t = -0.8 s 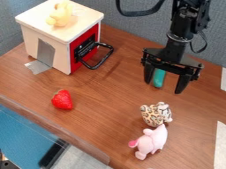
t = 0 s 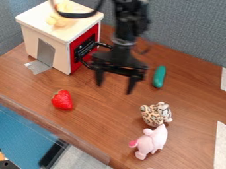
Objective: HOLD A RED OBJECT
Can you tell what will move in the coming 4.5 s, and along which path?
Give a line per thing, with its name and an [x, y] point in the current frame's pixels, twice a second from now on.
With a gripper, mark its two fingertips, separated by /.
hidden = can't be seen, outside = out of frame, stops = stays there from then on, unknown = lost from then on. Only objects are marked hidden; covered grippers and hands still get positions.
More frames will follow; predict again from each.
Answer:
red toy strawberry: [62, 100] [62, 100] [62, 100] [62, 100] [62, 100] [80, 91] [98, 83] [111, 83] [121, 89] [129, 93]
black robot gripper: [99, 86]/[128, 94] [72, 80]/[96, 91] [59, 85]/[77, 99] [52, 92]/[71, 107] [46, 99]/[64, 115] [66, 90]/[85, 104] [86, 81]/[105, 93] [101, 78]/[121, 90] [111, 80]/[132, 91] [120, 80]/[142, 92]

